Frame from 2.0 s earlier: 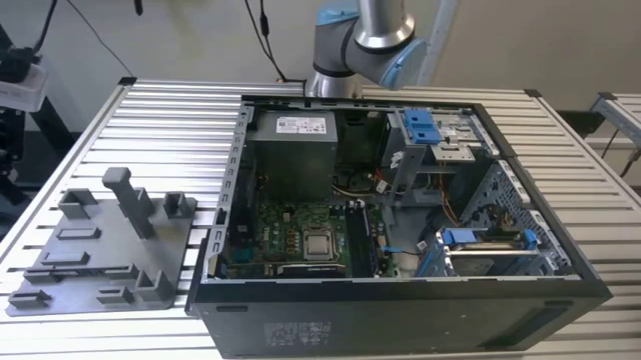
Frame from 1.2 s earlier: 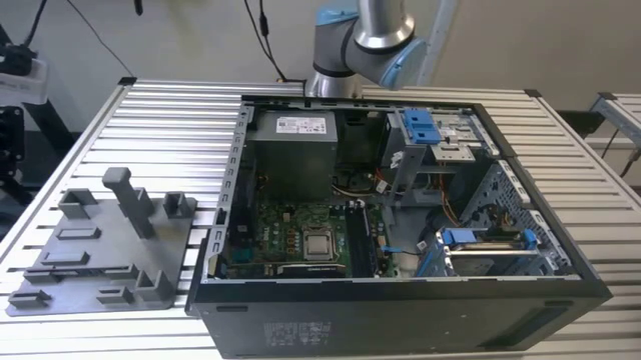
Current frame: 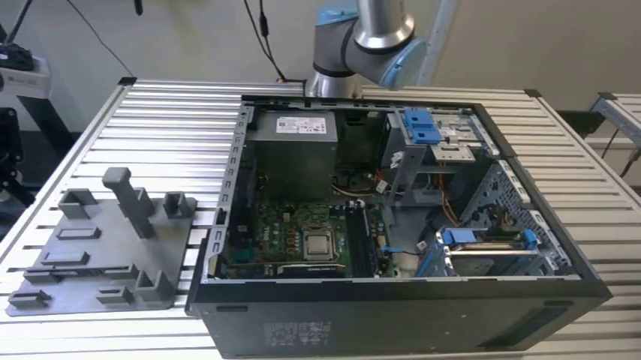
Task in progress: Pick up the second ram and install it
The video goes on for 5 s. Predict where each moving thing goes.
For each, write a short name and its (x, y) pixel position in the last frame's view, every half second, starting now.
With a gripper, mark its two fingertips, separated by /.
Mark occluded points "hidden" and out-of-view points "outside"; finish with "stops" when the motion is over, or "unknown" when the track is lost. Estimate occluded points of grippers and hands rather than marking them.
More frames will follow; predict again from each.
gripper: (26, 210)/(25, 210) (26, 210)/(25, 210) (26, 210)/(25, 211) (29, 204)/(22, 216) (31, 201)/(19, 220) (31, 202)/(20, 220) (33, 205)/(22, 223) (35, 207)/(25, 226) (35, 207)/(25, 226) (37, 209)/(27, 228) (38, 212)/(29, 231)

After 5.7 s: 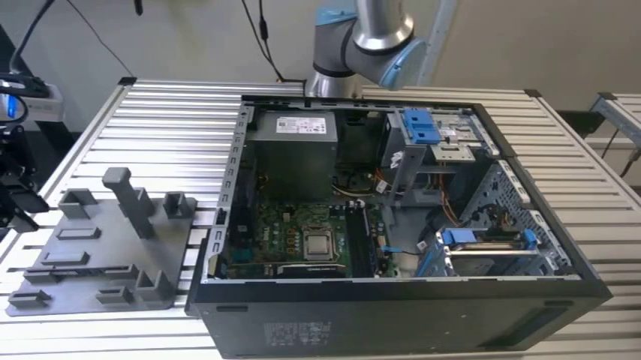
gripper: (41, 216)/(33, 235) (43, 219)/(35, 237) (45, 221)/(38, 239) (46, 222)/(39, 240) (47, 224)/(41, 242) (49, 225)/(42, 243) (50, 227)/(44, 244) (53, 229)/(47, 247) (55, 232)/(49, 249) (56, 234)/(51, 252) (58, 237)/(53, 255)

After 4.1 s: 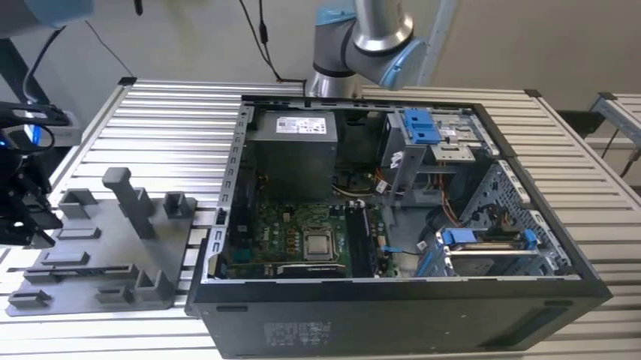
gripper: (55, 232)/(50, 250) (57, 235)/(51, 252) (59, 238)/(54, 255) (62, 241)/(57, 258) (65, 243)/(59, 261) (68, 246)/(62, 264) (70, 249)/(64, 267) (72, 253)/(66, 270) (74, 256)/(68, 273) (75, 259)/(69, 277) (77, 261)/(71, 279)

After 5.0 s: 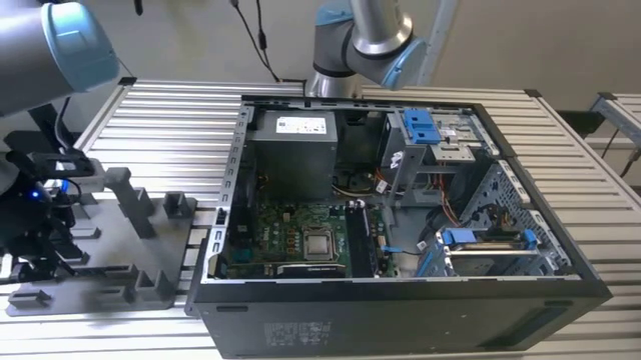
gripper: (77, 261)/(71, 279) (79, 264)/(73, 281) (81, 265)/(75, 283) (83, 267)/(77, 285) (84, 269)/(78, 286) (84, 269)/(79, 286) (85, 269)/(79, 287) (85, 269)/(79, 287) (85, 270)/(80, 286) (83, 277)/(82, 280) (83, 277)/(82, 280)

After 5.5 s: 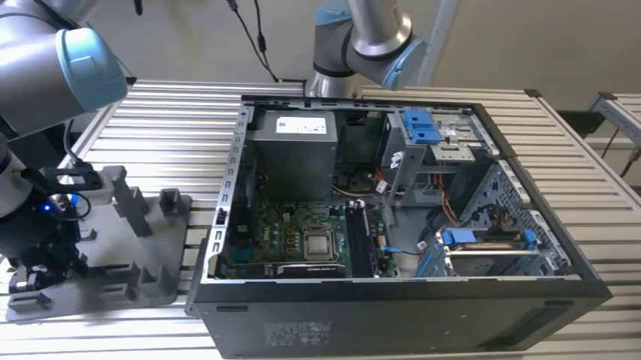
RAM stick: (79, 274) (76, 271) (73, 267) (69, 264) (67, 262) (66, 261) (65, 260) (64, 259) (63, 257) (62, 254) (59, 251)
gripper: (83, 277)/(82, 280) (81, 275)/(80, 278) (78, 273)/(77, 275) (75, 269)/(74, 272) (71, 266)/(70, 269) (70, 265)/(69, 268) (69, 264)/(68, 267) (68, 263)/(67, 266) (67, 261)/(66, 264) (64, 259)/(63, 262) (61, 256)/(60, 259)

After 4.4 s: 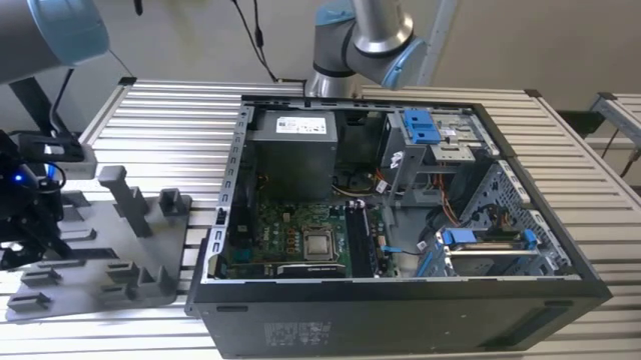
RAM stick: (62, 255) (60, 252) (57, 249) (55, 246) (53, 243) (51, 240) (48, 236) (44, 232) (41, 227) (37, 223) (34, 210)
gripper: (65, 260)/(64, 262) (62, 257)/(61, 260) (60, 254)/(58, 257) (56, 251)/(55, 254) (54, 248)/(52, 251) (51, 246)/(49, 249) (49, 244)/(48, 247) (47, 242)/(46, 245) (45, 240)/(43, 243) (35, 230)/(33, 233) (23, 219)/(22, 222)

